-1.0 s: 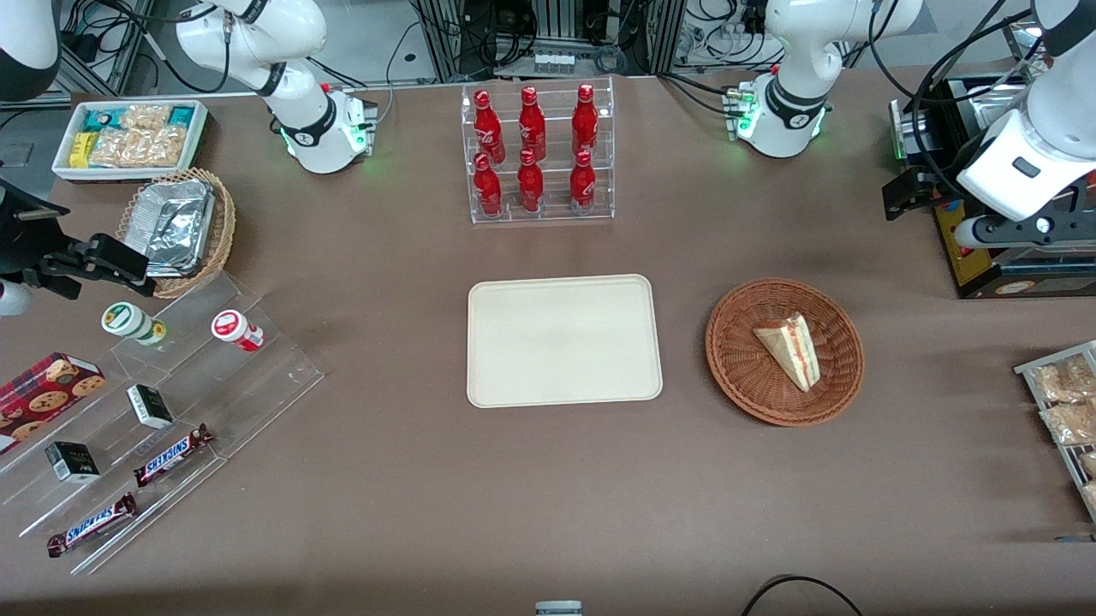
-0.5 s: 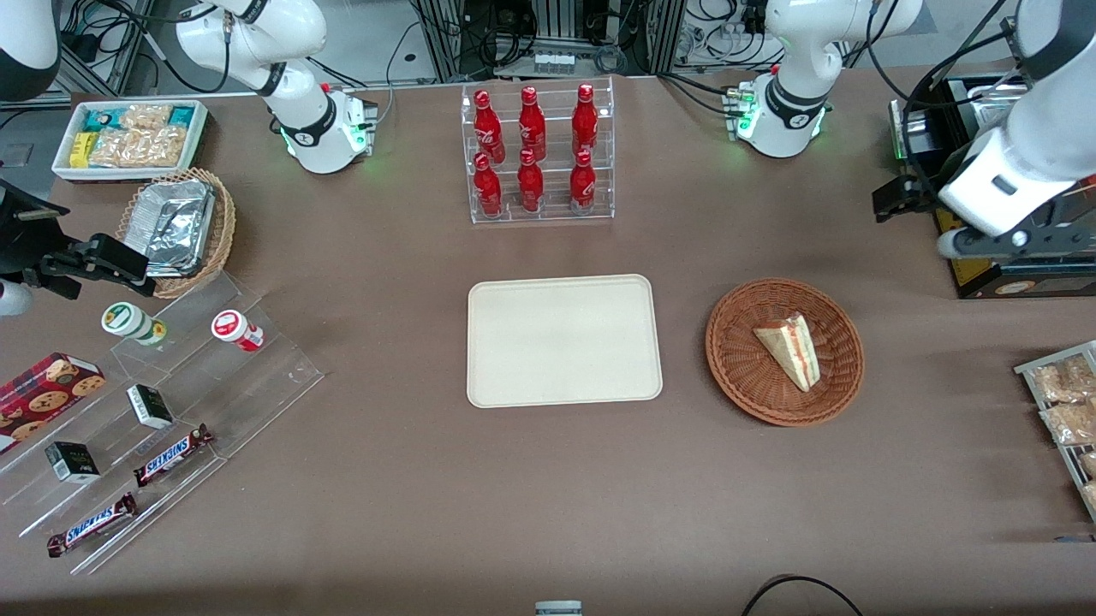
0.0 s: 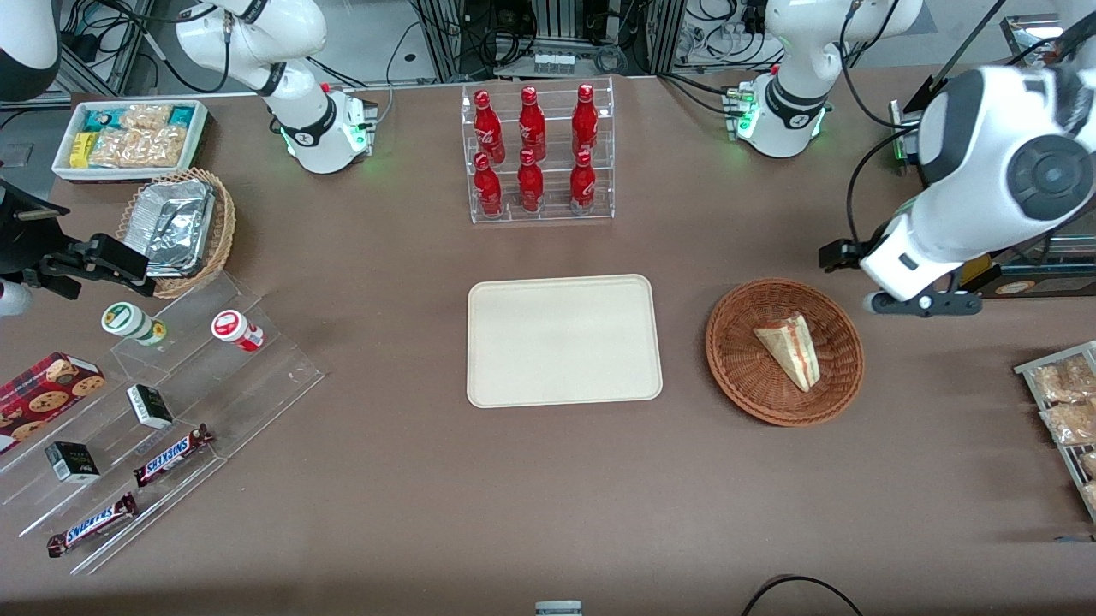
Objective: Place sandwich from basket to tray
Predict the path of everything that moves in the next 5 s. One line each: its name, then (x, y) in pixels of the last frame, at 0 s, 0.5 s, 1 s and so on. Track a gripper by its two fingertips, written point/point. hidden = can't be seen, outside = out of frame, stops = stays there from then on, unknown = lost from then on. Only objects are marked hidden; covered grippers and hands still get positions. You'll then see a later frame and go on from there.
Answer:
triangular sandwich: (789, 349) (789, 349) (789, 349) (789, 349) (789, 349) (787, 351) (742, 346) (651, 344) (588, 341) (573, 343) (562, 344)
gripper: (828, 268)/(888, 268) (794, 297)/(847, 298) (779, 317)/(825, 302) (777, 336)/(813, 310) (771, 340)/(802, 316) (784, 336)/(793, 329) (739, 323)/(746, 319) (638, 313)/(644, 311) (573, 317)/(579, 315) (556, 319)/(563, 317) (537, 325)/(570, 315)

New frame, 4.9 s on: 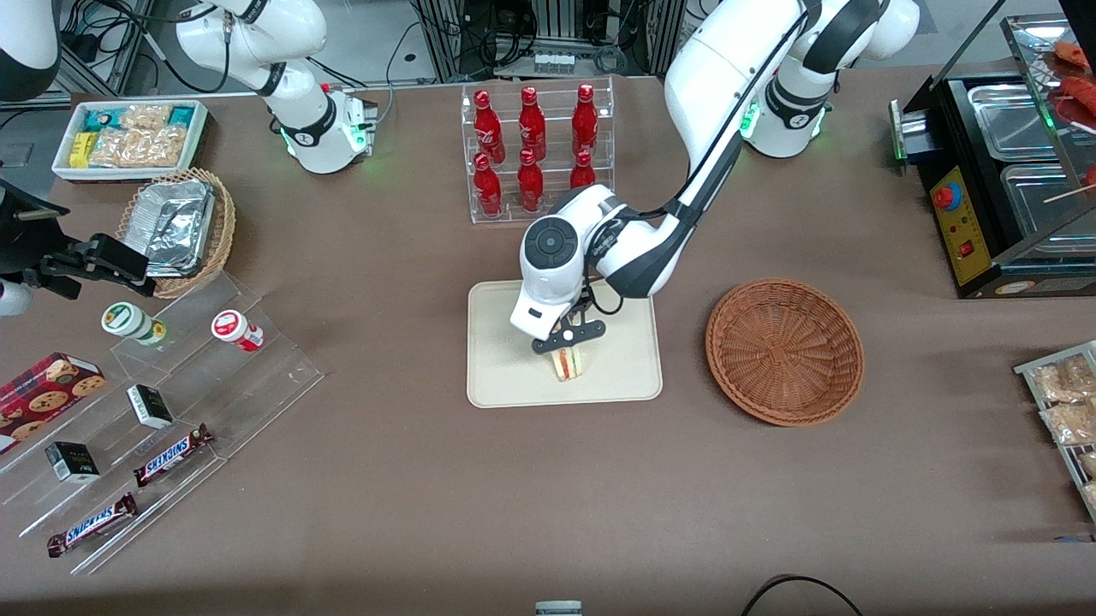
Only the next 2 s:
gripper: (543, 325)/(568, 317) (545, 311)/(593, 297) (613, 309)/(665, 299) (714, 318)/(771, 315) (793, 272)/(854, 274)

